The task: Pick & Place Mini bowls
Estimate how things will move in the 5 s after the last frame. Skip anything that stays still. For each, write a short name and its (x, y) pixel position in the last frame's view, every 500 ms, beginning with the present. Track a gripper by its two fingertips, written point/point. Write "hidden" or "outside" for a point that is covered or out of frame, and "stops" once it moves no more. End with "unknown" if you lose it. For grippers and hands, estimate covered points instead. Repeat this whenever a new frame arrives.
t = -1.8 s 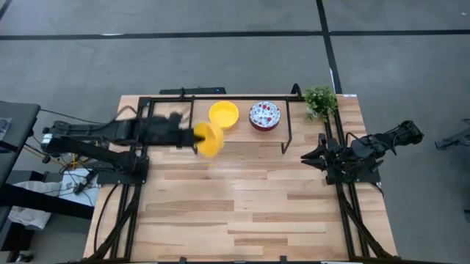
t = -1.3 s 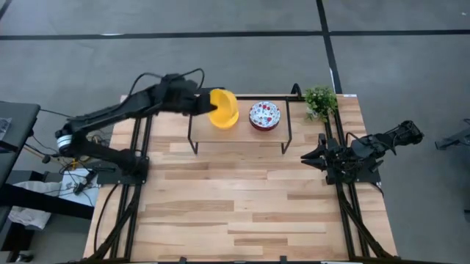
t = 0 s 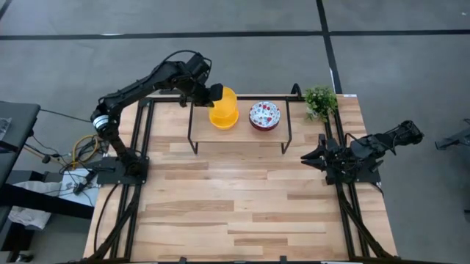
yellow mini bowl: (222, 102) (222, 103) (221, 105) (222, 105) (222, 107) (222, 108) (222, 109) stops
robot's left gripper: (213, 106)/(213, 106) (211, 110)/(211, 110) (210, 109)/(210, 109) (210, 110)/(211, 110) (210, 111)/(212, 111) (209, 110)/(212, 110) (207, 109)/(213, 109) (207, 98)/(212, 97) (211, 104)/(211, 104) (216, 96)/(216, 96) (234, 94)/(234, 94)

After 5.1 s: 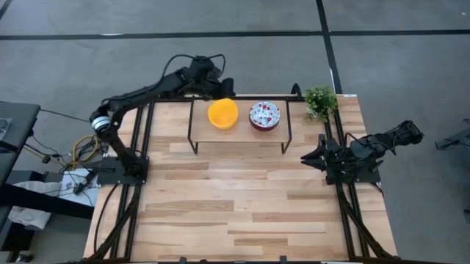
robot's left gripper: (235, 96)/(235, 96) (236, 101)/(236, 101) (231, 91)/(231, 91) (222, 110)/(222, 110) (196, 135)/(196, 135) (181, 154)/(181, 154) (173, 159)/(172, 160) (180, 161)/(179, 161) stops
robot's right gripper: (301, 162)/(300, 159) (301, 162)/(300, 159) (301, 162)/(300, 159) (301, 162)/(300, 159) (301, 162)/(300, 159) (302, 162)/(302, 159) (307, 162)/(306, 159) (304, 163)/(303, 160) (306, 169)/(304, 166) (301, 175)/(299, 172) (300, 176)/(299, 174)

